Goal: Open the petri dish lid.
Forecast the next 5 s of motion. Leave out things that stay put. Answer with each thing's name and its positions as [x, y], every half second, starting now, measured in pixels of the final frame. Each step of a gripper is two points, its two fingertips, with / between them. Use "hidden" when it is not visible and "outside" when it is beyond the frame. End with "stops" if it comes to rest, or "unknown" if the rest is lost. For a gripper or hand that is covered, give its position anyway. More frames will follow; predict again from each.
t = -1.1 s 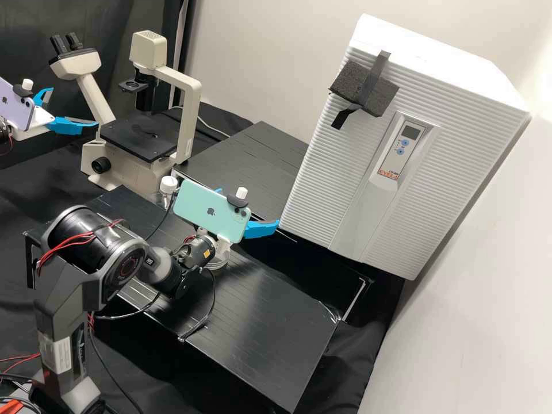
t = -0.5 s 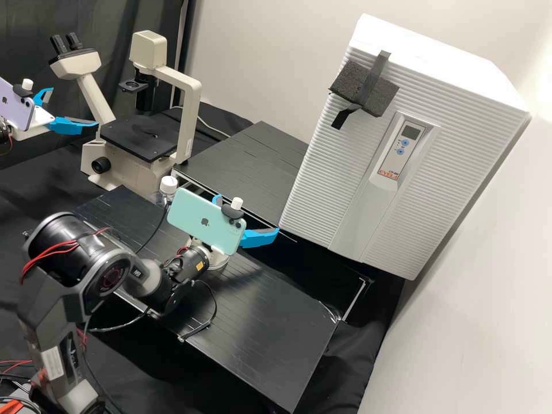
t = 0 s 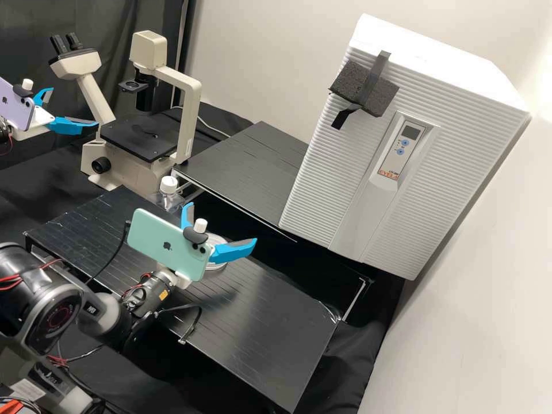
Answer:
clear petri dish lid: [208, 250] [208, 250] [208, 250] [208, 250] [208, 250] [207, 248] [206, 247] [223, 252] [251, 262] [258, 272] [259, 282]
robot's right gripper: [251, 246]/[191, 209] [230, 244]/[167, 214] [232, 247]/[171, 218] [235, 256]/[176, 225] [233, 257]/[187, 232] [232, 256]/[186, 232] [232, 256]/[186, 232] [230, 250]/[182, 226] [270, 276]/[227, 235] [281, 303]/[243, 260] [281, 312]/[233, 262]

